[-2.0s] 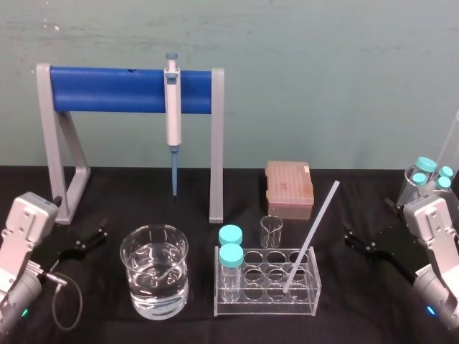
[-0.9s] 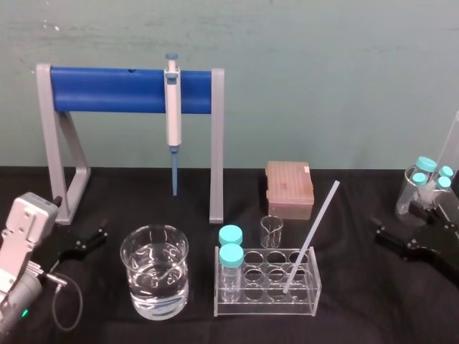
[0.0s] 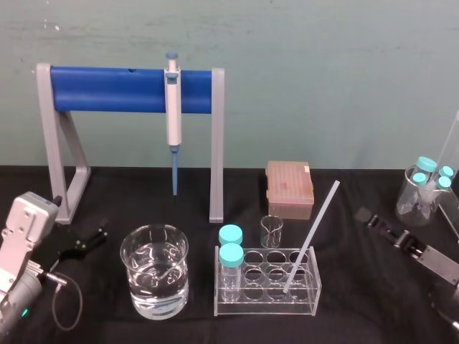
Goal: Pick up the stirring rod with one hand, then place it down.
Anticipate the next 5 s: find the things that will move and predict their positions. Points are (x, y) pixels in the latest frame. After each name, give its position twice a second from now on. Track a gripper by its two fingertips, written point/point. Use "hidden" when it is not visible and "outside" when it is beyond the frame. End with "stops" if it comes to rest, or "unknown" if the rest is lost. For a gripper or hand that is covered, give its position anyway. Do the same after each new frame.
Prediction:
white stirring rod: (311, 236) (311, 236) (311, 236) (312, 237) (312, 237) (313, 237) (314, 233) (314, 219) (314, 205) (321, 185) (324, 176)
robot's right gripper: (359, 209)/(371, 220) (320, 208)/(332, 219) (304, 200)/(317, 211) (301, 197)/(313, 206) (303, 199)/(309, 204) (308, 203)/(310, 204) (308, 200)/(309, 200) (304, 193)/(306, 193) (301, 175)/(303, 174) (306, 155)/(308, 153) (308, 145)/(310, 144)

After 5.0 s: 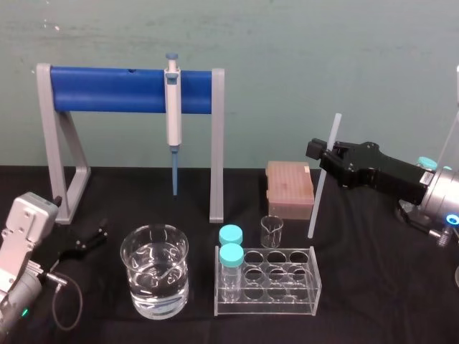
white stirring rod: (324, 176) (324, 176) (324, 177) (323, 177) (323, 177) (323, 177) (323, 180) (320, 193) (313, 201) (306, 205) (303, 211)
robot's right gripper: (308, 145)/(310, 144) (308, 146)/(310, 145) (307, 147)/(310, 145) (307, 146)/(310, 145) (308, 146)/(310, 145) (308, 146)/(310, 145) (307, 147)/(310, 146) (303, 166)/(305, 165) (295, 172)/(297, 171) (290, 176)/(292, 175) (286, 184)/(288, 183)

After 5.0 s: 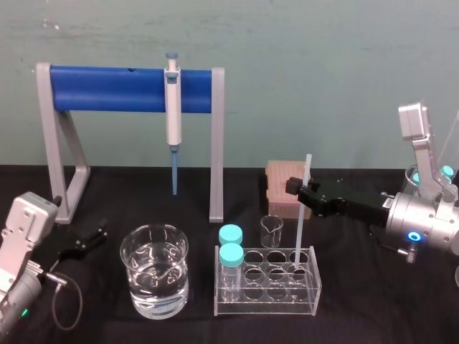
white stirring rod: (303, 211) (301, 220) (300, 226) (300, 229) (302, 226) (303, 226) (303, 235) (306, 236) stops
robot's right gripper: (286, 184)/(288, 183) (284, 193)/(286, 192) (283, 200)/(285, 199) (284, 202)/(286, 201) (278, 202)/(289, 196) (274, 205)/(294, 192) (276, 205)/(297, 192) (293, 195)/(315, 184) (324, 185)/(351, 177) (355, 192)/(392, 187) (339, 210)/(378, 204)

